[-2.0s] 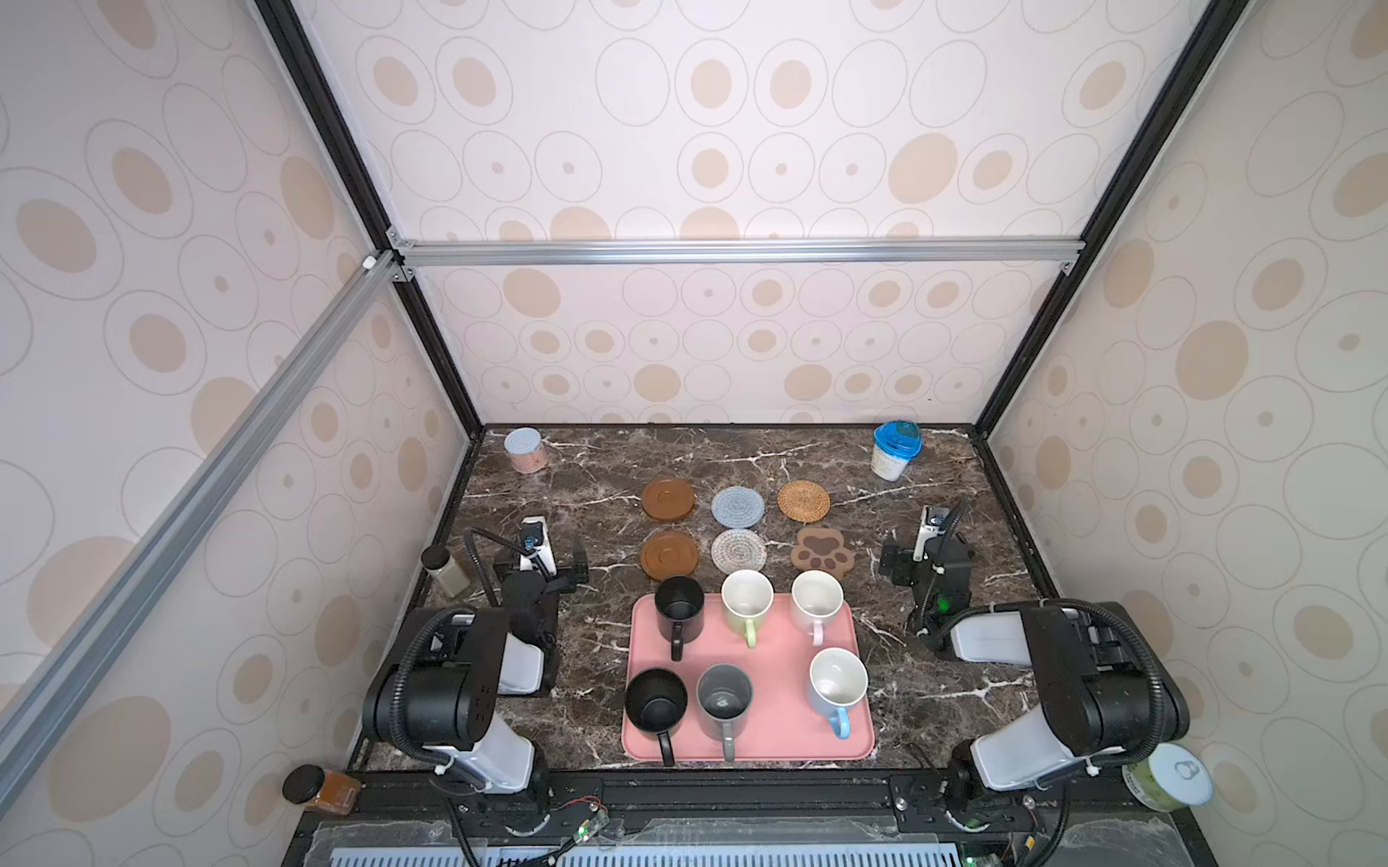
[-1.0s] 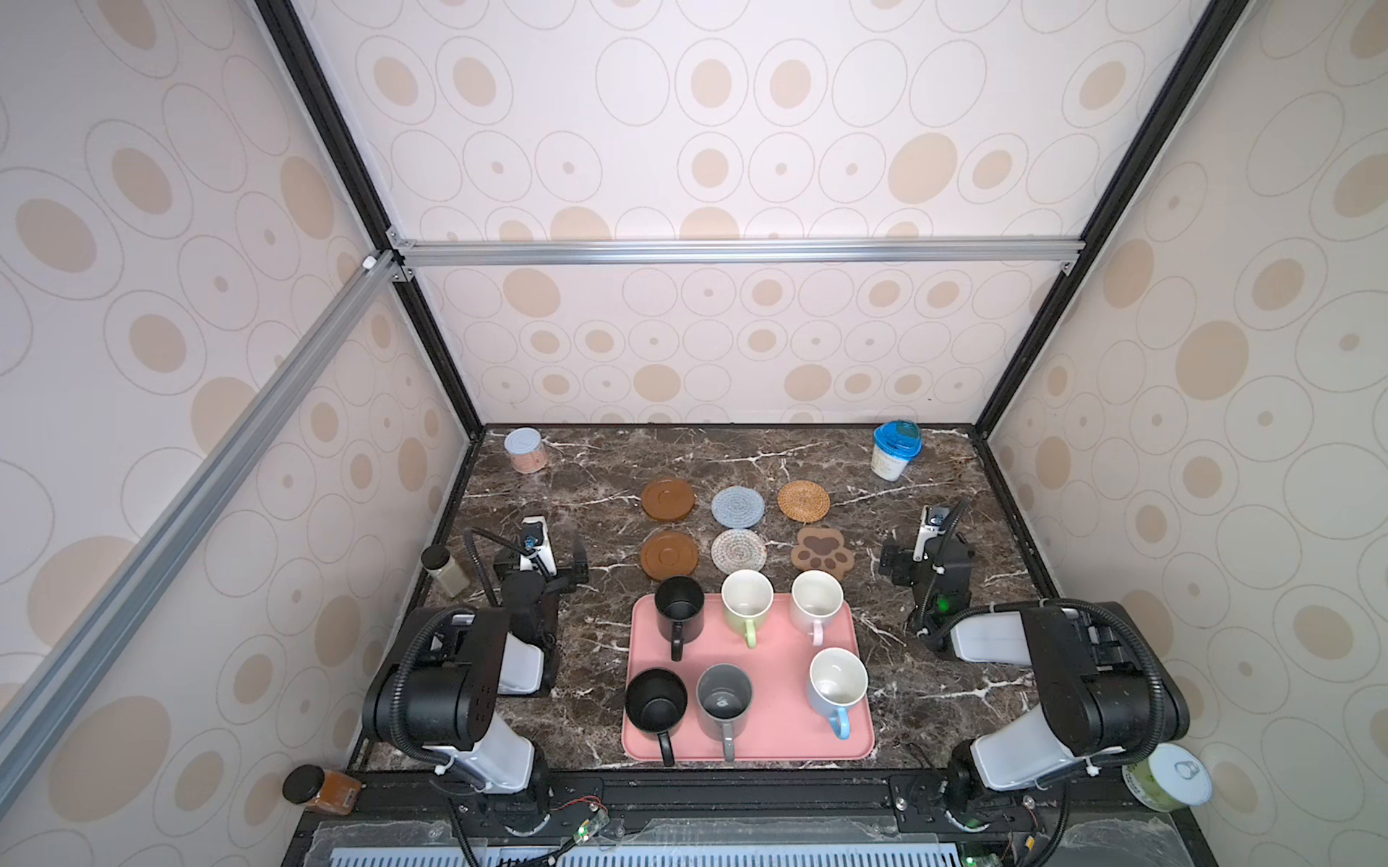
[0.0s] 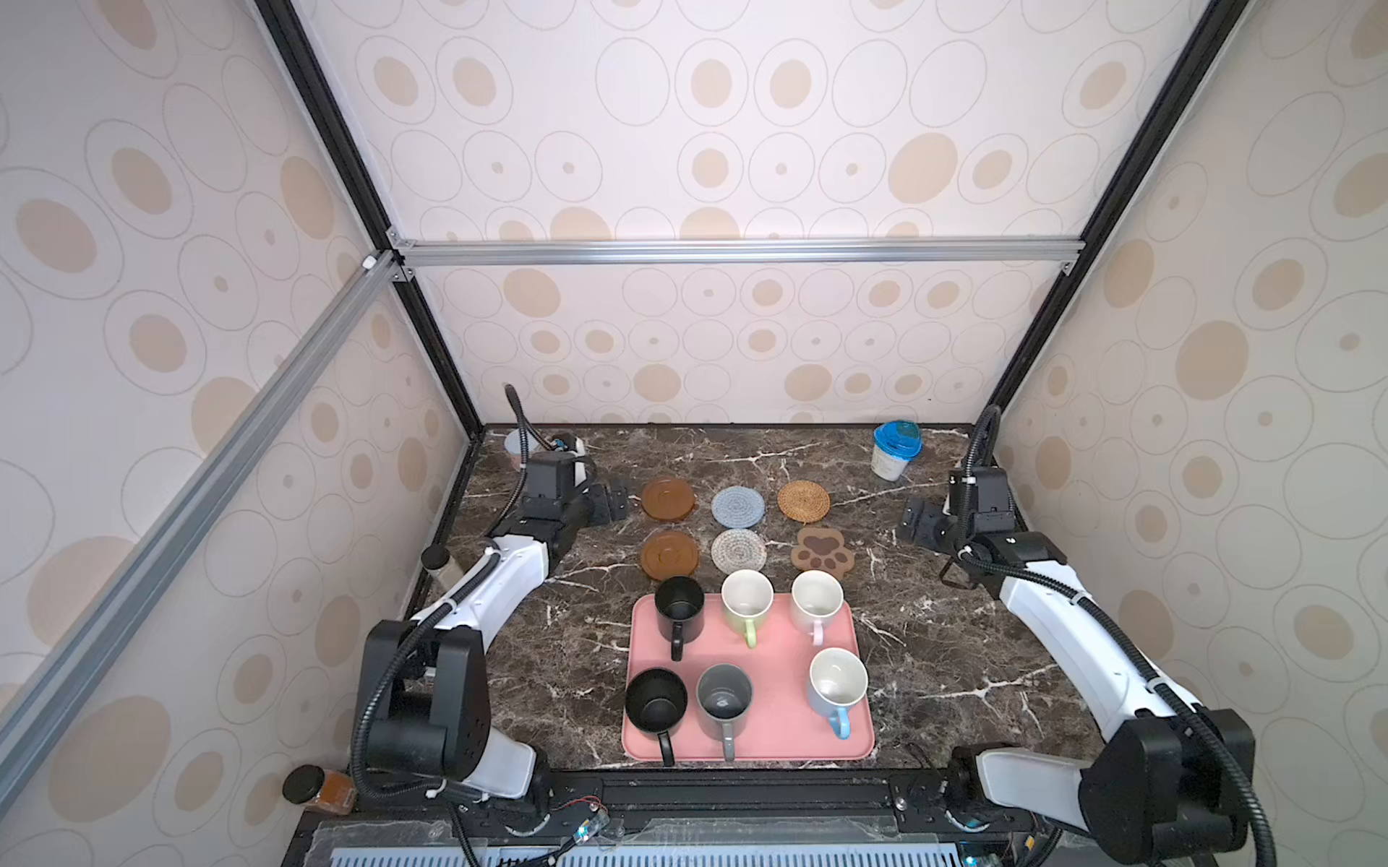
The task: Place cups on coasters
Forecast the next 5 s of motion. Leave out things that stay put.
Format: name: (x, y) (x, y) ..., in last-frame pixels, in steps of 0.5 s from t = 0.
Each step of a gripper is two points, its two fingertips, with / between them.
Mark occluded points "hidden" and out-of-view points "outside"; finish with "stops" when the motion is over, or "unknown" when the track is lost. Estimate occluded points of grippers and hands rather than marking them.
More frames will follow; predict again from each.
brown round wooden coaster: (670, 555) (670, 555) (670, 555) (660, 555) (634, 551) (608, 546) (583, 542) (573, 539) (573, 538) (573, 538) hidden
left gripper: (625, 514)/(622, 494) (685, 524)/(686, 502) (709, 543)/(712, 522) (694, 549)/(697, 531) (672, 542)/(674, 524) (650, 536)/(650, 518) (627, 531)/(625, 512) (629, 521)/(628, 501) (659, 501)/(658, 480) (705, 485)/(703, 466) (712, 494)/(712, 475)
right gripper: (902, 533)/(907, 512) (888, 543)/(892, 519) (883, 546)/(887, 525) stops

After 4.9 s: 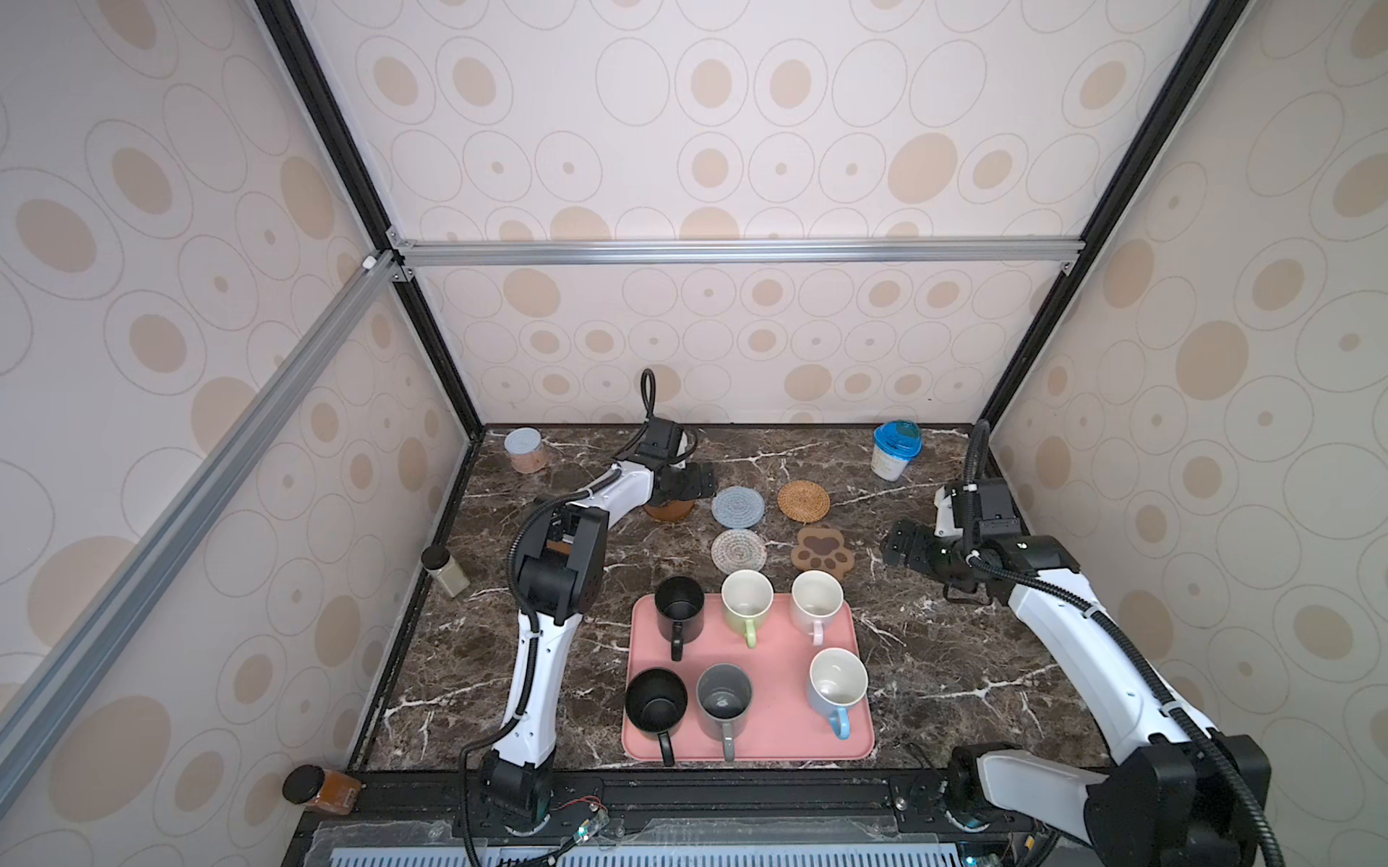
brown round wooden coaster: (668, 499) (666, 504) (655, 528) (643, 535) stops
white woven coaster: (737, 551) (737, 551) (737, 551) (737, 551) (737, 551) (737, 551) (737, 551) (737, 551) (737, 551) (729, 545) (711, 535)
left gripper: (714, 492)/(714, 473) (706, 503)/(706, 484) (695, 529)/(695, 510) (688, 535)/(688, 516) (684, 535)/(684, 516) (683, 535)/(683, 516) (685, 520)/(685, 501) (731, 507)/(735, 486) (765, 536)/(773, 516) (766, 540)/(774, 521) (748, 529)/(755, 509)

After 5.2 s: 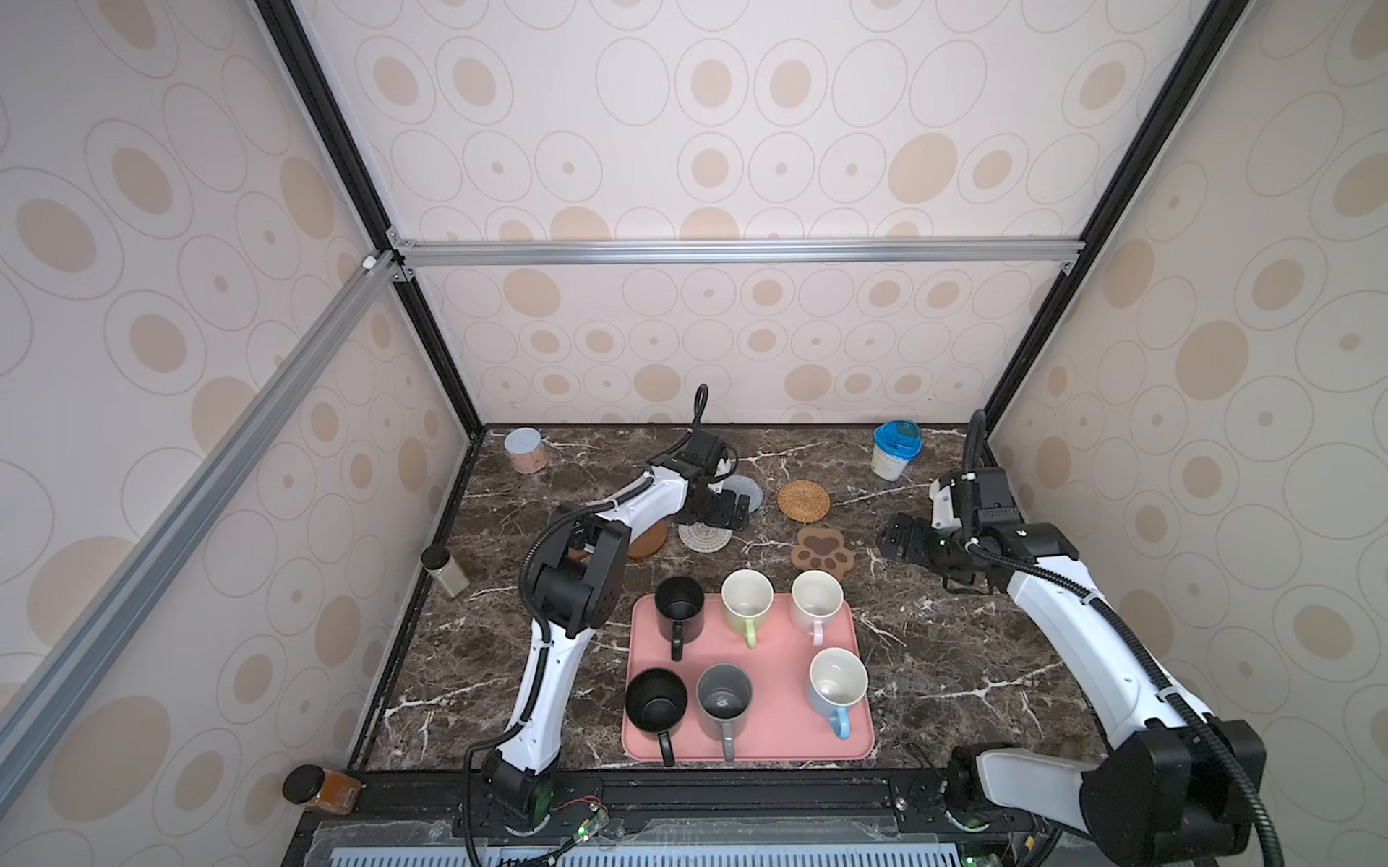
blue-grey round coaster: (740, 494) (740, 494) (740, 494) (740, 494) (740, 494) (740, 494) (745, 496) (763, 506) (776, 523) stops
left gripper: (742, 525)/(748, 505) (744, 526)/(751, 506) (746, 527)/(753, 507) (748, 522)/(755, 501) (752, 512)/(759, 491) (774, 484)/(778, 463) (787, 497)/(789, 478) (808, 511)/(810, 491) (821, 530)/(825, 510) stops

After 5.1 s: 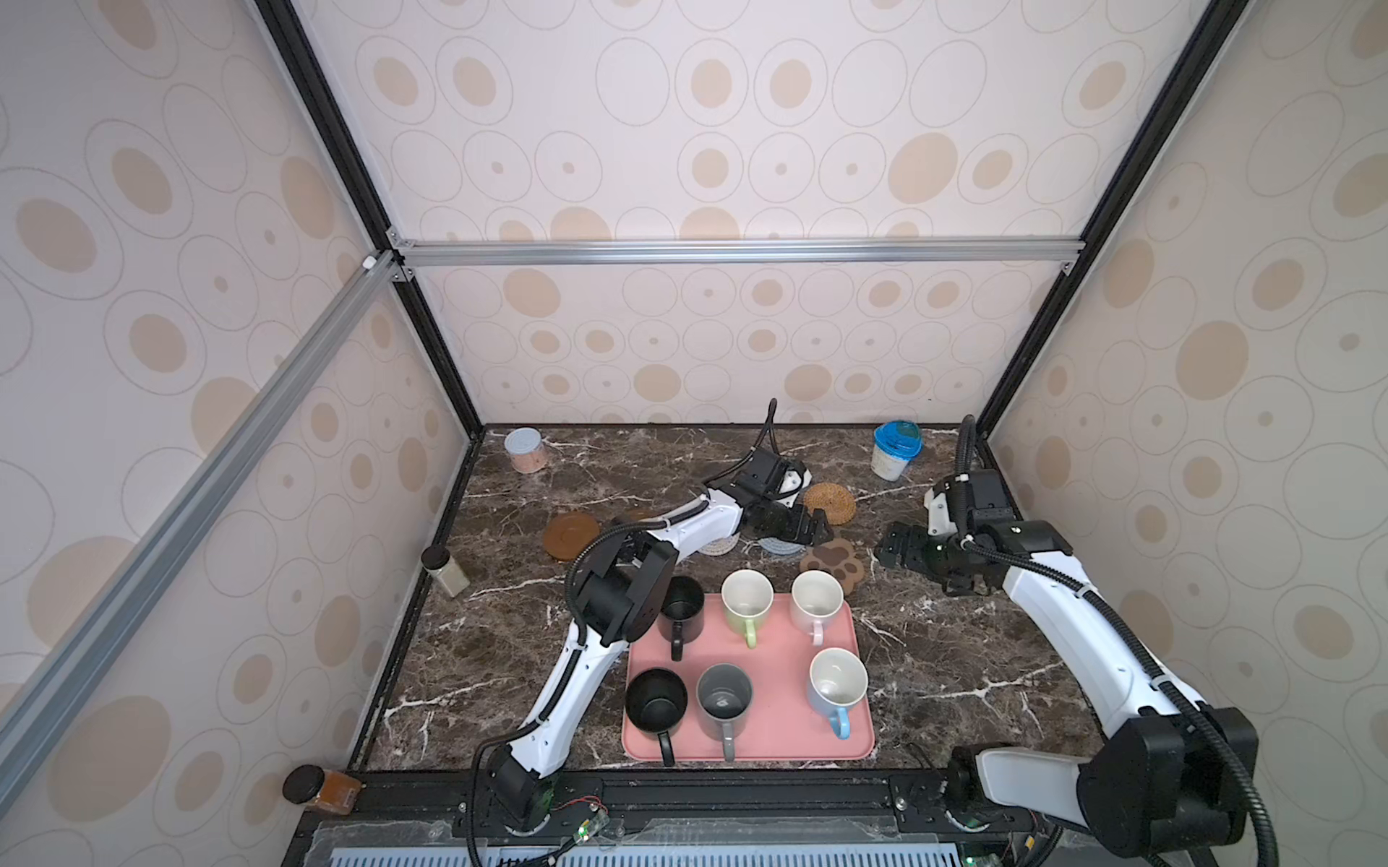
paw-shaped coaster: (833, 564) (833, 564) (833, 564) (833, 564) (833, 564) (833, 564) (832, 564) (834, 566) (857, 568) (880, 571) (898, 569)
left gripper: (824, 540)/(831, 520) (822, 511)/(829, 489) (779, 469)/(782, 444) (717, 445)/(714, 419) (703, 437)/(700, 412) stops
right gripper: (876, 557)/(883, 535) (874, 534)/(881, 511) (847, 514)/(855, 492) (798, 502)/(810, 480) (771, 515)/(783, 493) (787, 541)/(795, 517) (803, 548)/(803, 524) (797, 568)/(790, 542) (820, 566)/(814, 542) (843, 565)/(838, 542) (855, 556)/(854, 535)

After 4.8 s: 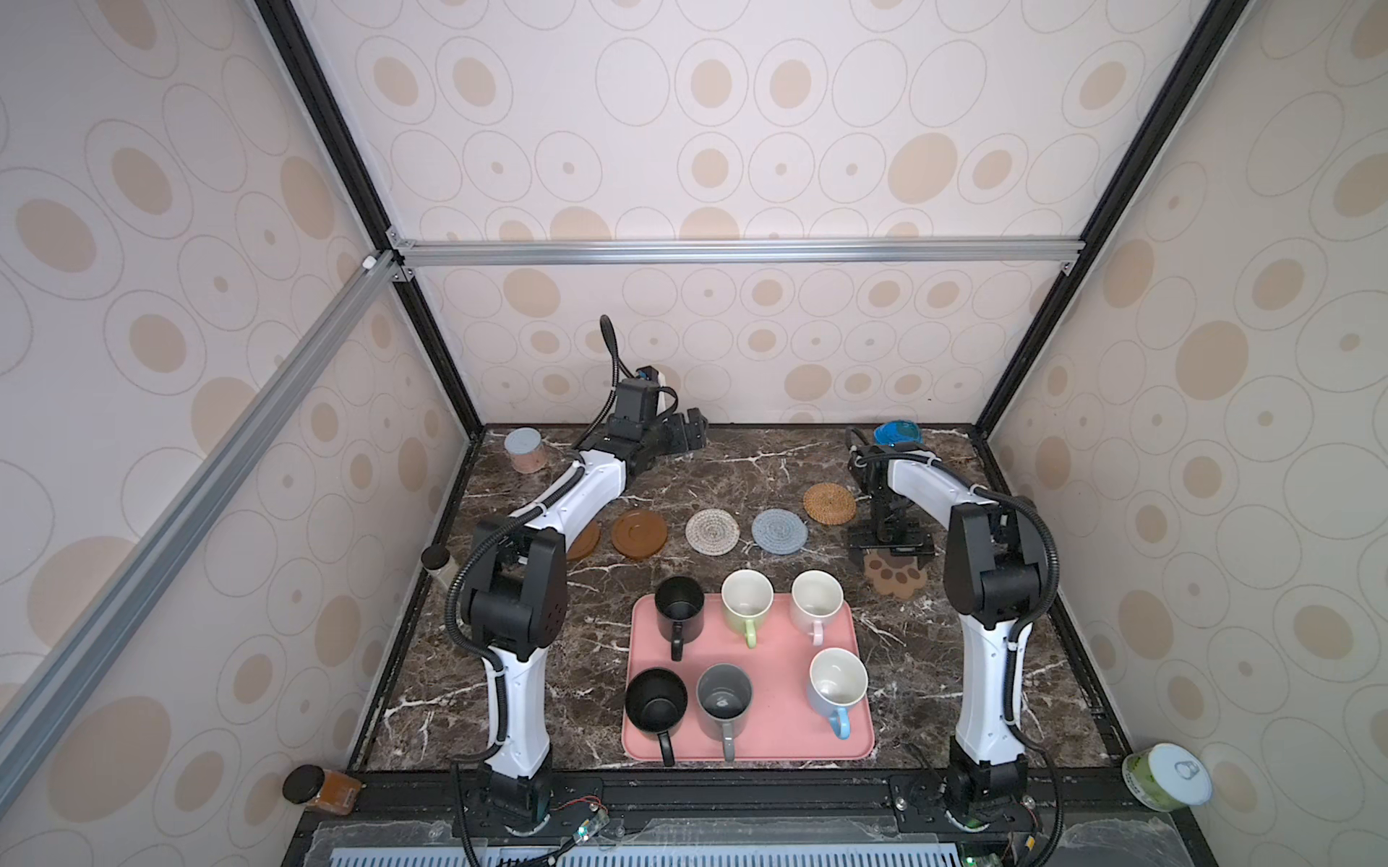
tan rattan coaster: (828, 503) (828, 503) (828, 503) (834, 514) (848, 542) stops
right gripper: (857, 564)/(852, 542) (839, 525)/(842, 504) (804, 473)/(814, 454) (799, 499)/(809, 479) (811, 527)/(820, 505) (810, 520)/(818, 498) (809, 516)/(818, 494) (805, 516)/(816, 494) stops

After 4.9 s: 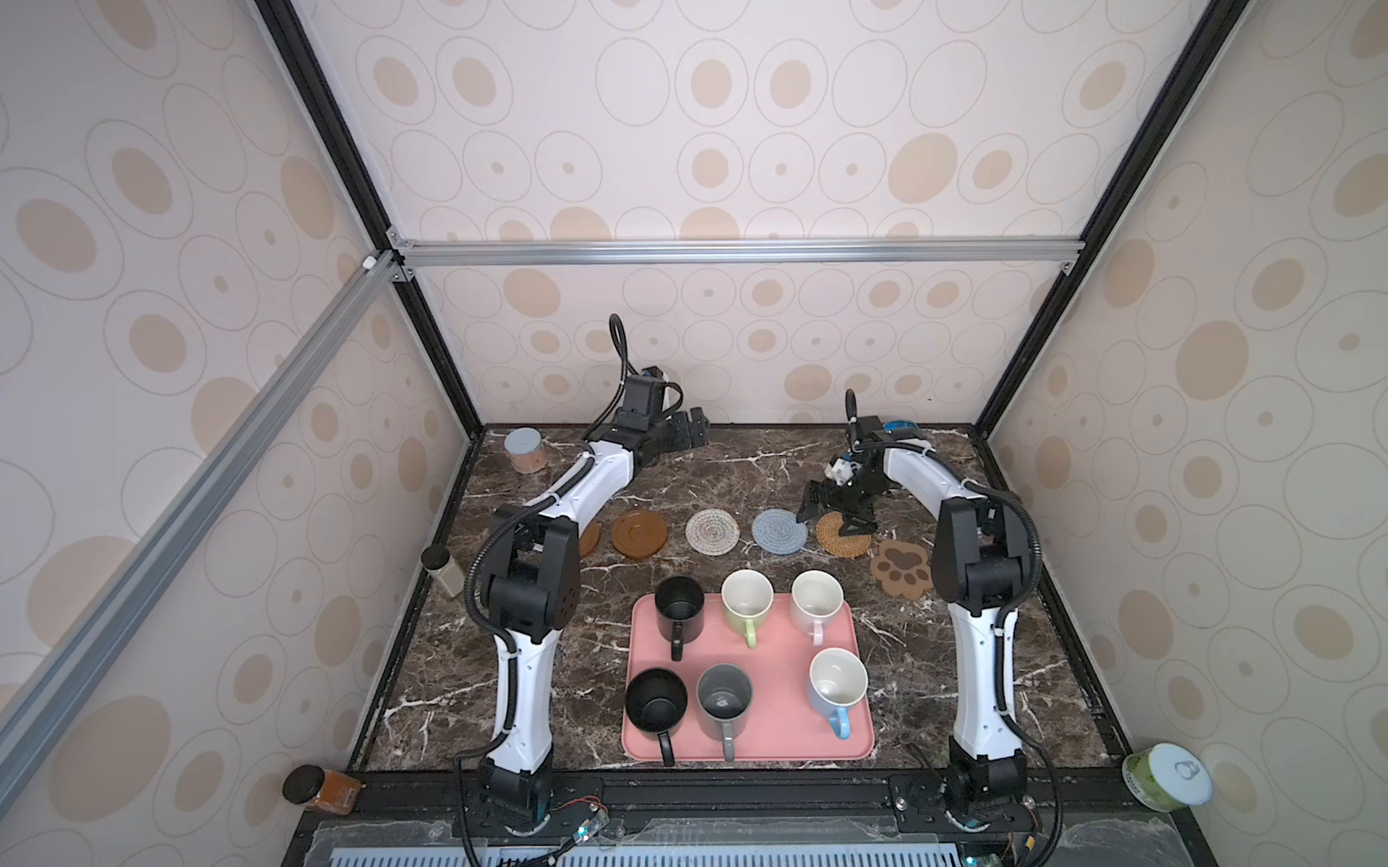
paw-shaped coaster: (902, 568) (902, 568) (902, 568) (902, 568) (902, 568) (903, 567) (906, 566) (912, 558) (918, 548) stops
right gripper: (798, 520)/(807, 499) (801, 523)/(808, 500) (802, 520)/(809, 496) (818, 542)/(823, 517) (843, 580)/(846, 555) (858, 587)/(859, 562) (873, 580)/(872, 560) (883, 572)/(881, 553) (892, 563)/(890, 546) (909, 558)/(906, 541) (929, 554)/(924, 536)

